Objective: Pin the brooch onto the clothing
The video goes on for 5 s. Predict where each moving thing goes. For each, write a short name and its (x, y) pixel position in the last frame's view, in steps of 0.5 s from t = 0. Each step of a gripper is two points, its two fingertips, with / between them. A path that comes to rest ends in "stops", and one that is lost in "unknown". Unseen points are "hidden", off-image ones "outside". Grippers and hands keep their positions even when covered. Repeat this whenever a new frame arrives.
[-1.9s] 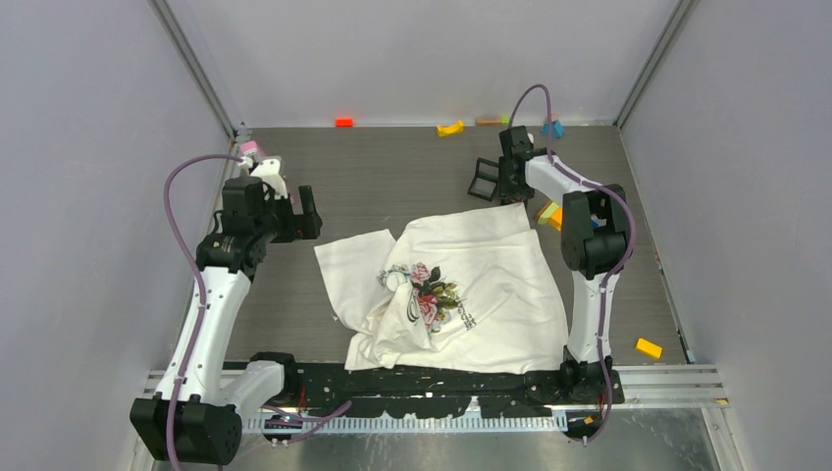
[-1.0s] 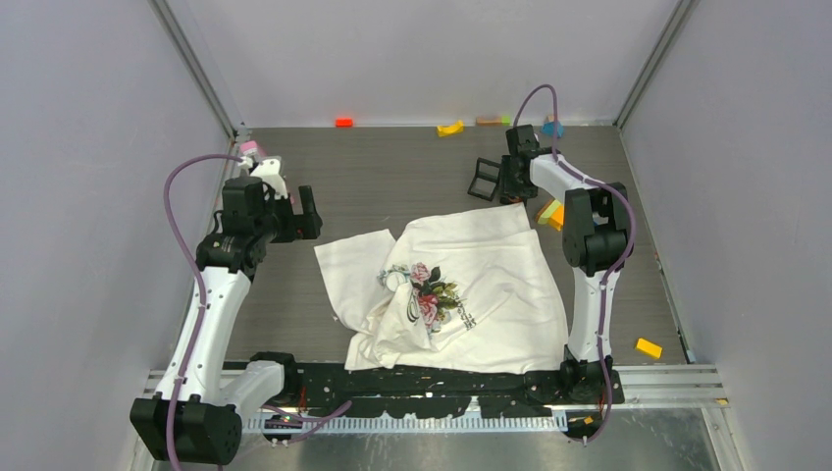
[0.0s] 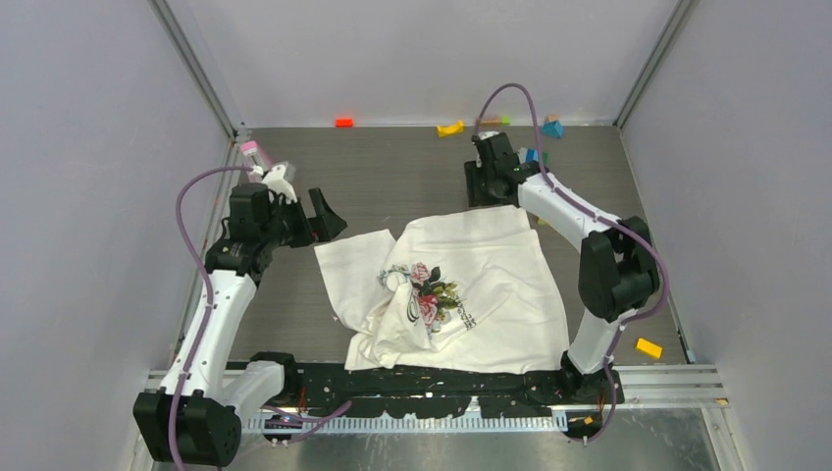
round brooch: hidden (411, 239) (403, 246) (403, 248) hidden hidden hidden hidden (407, 247) (406, 271) (408, 277)
robot's left gripper: (313, 228)/(345, 223) (370, 238)/(393, 233) (392, 241)/(403, 238) (403, 241)/(404, 241) (395, 246)/(396, 245) (393, 244)/(394, 244) (390, 241)/(390, 241) (370, 246)/(393, 235) (377, 239)/(398, 255) (399, 265)/(403, 279) (402, 272)/(403, 277)
robot's right gripper: (471, 201)/(487, 199) (411, 246)/(423, 236) (400, 254)/(411, 242) (400, 257)/(411, 244) (400, 261)/(417, 240) (385, 268)/(400, 248) (393, 252)/(394, 250) (412, 235)/(412, 235) (418, 236)/(418, 236) (414, 269)/(414, 269) (414, 275)/(414, 275)

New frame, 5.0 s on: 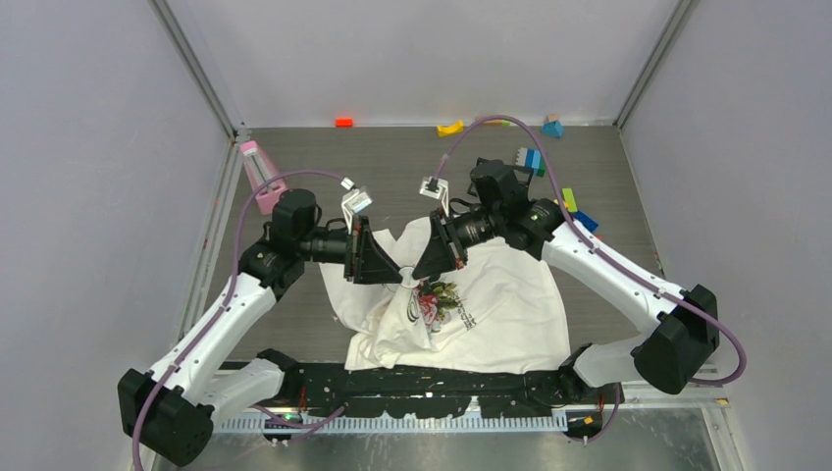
round brooch: (408, 277) (409, 278) (400, 267) (394, 254) (395, 254) (396, 253) (393, 251) (389, 255) (379, 268) (379, 292) (380, 303)
robot's left gripper: (402, 272)/(403, 277) (406, 278)/(406, 279) (392, 264)/(393, 265) (388, 253)/(389, 253) (391, 253)/(391, 254) (393, 256)/(393, 256) (391, 255)/(392, 255) (387, 258)/(388, 258) (375, 269)/(376, 269) (373, 290)/(374, 291) (377, 302)/(378, 302)
robot's right gripper: (414, 275)/(414, 275) (414, 278)/(414, 278) (416, 279)/(420, 266) (403, 263)/(403, 255) (400, 262)/(400, 259) (397, 262)/(397, 261) (393, 260)/(393, 260) (390, 262)/(392, 261) (407, 267)/(421, 258) (402, 305)/(422, 296) (409, 311)/(421, 307)

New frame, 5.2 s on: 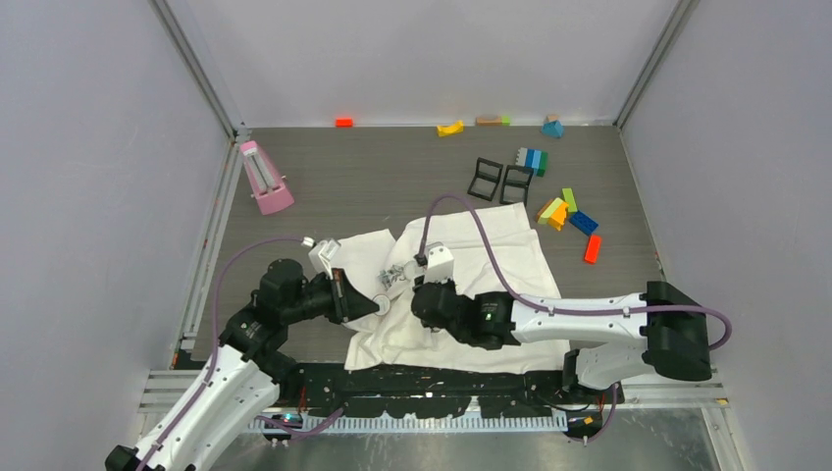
round brooch: (381, 304) (382, 301) (383, 297) (383, 293) (384, 290) (385, 289) (386, 288) (389, 290) (397, 292) (402, 294) (404, 297)
robot's left gripper: (377, 305)/(378, 305) (378, 301)/(378, 301) (379, 293)/(380, 293) (379, 294)/(380, 294) (380, 291)/(381, 292) (382, 288)/(383, 288) (380, 287)/(381, 288) (383, 292)/(384, 292) (391, 292)/(392, 292) (397, 295)/(398, 295) (400, 296)/(400, 296)
robot's right gripper: (419, 300)/(423, 298) (422, 288)/(434, 284) (416, 291)/(433, 287) (422, 291)/(423, 291) (414, 293)/(414, 293) (417, 284)/(428, 282) (426, 296)/(428, 296) (424, 287)/(424, 287) (412, 289)/(412, 289) stops

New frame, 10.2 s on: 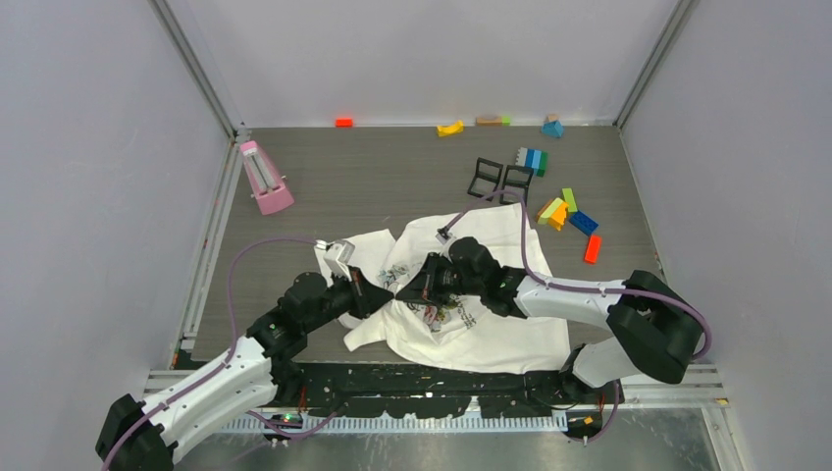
robot's right gripper: (400, 296)/(400, 296) (400, 297)/(400, 297) (405, 295)/(406, 296) (431, 284)/(444, 285) (432, 291)/(443, 277) (421, 293)/(425, 271) (411, 301)/(413, 284) (406, 310)/(407, 298) (401, 304)/(402, 300) (398, 303)/(398, 301) (396, 297)/(397, 296)

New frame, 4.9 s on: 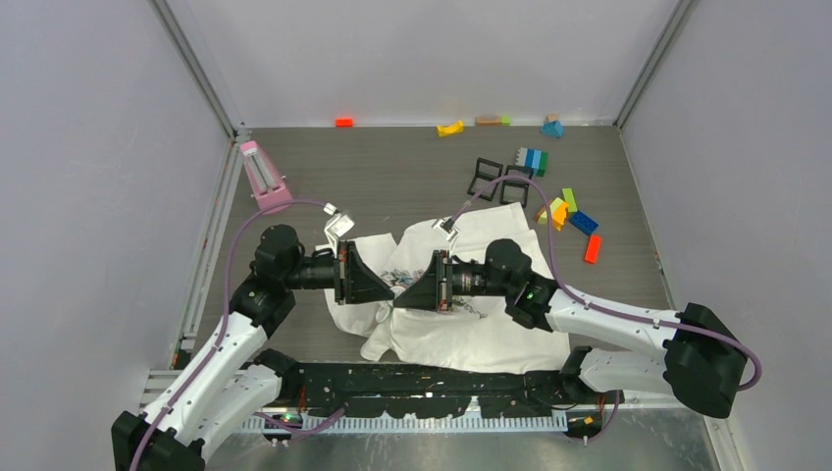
round brooch: (395, 297) (388, 303) (385, 306) (385, 305) (388, 304) (401, 321) (420, 355) (426, 356) stops
robot's left gripper: (395, 293)/(395, 294) (395, 288)/(395, 288) (395, 287)/(395, 288) (395, 287)/(395, 288) (394, 286)/(394, 287) (391, 291)/(391, 291) (372, 266)/(394, 280) (310, 255)/(346, 244) (308, 264)/(339, 255) (314, 259)/(338, 252) (319, 252)/(331, 248)
robot's right gripper: (395, 300)/(396, 299) (397, 293)/(398, 292) (399, 291)/(400, 291) (399, 291)/(400, 290) (402, 289)/(403, 289) (415, 287)/(421, 285) (441, 242)/(467, 239) (501, 205)/(529, 213) (514, 203)/(539, 213) (512, 208)/(535, 217) (511, 214)/(529, 220)

